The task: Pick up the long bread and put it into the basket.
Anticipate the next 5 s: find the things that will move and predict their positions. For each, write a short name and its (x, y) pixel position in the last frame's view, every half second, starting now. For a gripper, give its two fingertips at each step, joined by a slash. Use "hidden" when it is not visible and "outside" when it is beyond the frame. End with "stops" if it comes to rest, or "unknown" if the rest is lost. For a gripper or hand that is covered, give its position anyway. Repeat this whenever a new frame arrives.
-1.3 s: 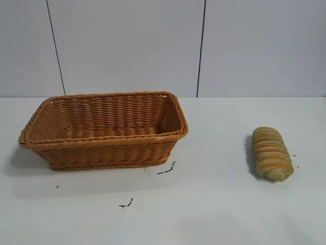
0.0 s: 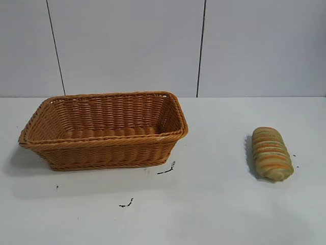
long striped bread: (271, 154) (271, 154) (271, 154) (271, 154) (271, 154) (272, 150) (274, 141) (258, 118) (219, 77) (179, 39) (124, 65)
black robot gripper: outside outside outside (259, 111)/(312, 113) (251, 140)/(300, 141) (250, 153)/(292, 153) (259, 147)/(288, 143) (248, 126)/(268, 119) (211, 86)/(229, 79) (172, 50)/(188, 41) (127, 78)/(136, 71)

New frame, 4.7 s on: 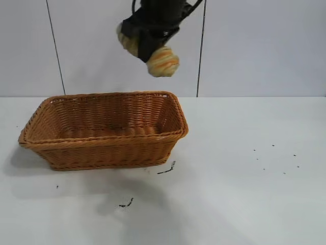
long striped bread: (148, 50) (110, 73) (100, 111) (96, 131) (95, 138) stops
black robot gripper: (144, 62)/(156, 52) (117, 87)/(125, 81) (108, 114)/(116, 108) (104, 112)/(113, 104) (103, 70)/(135, 66) (167, 51)/(208, 51) (226, 53)/(265, 54) (267, 55)/(303, 56) outside outside outside

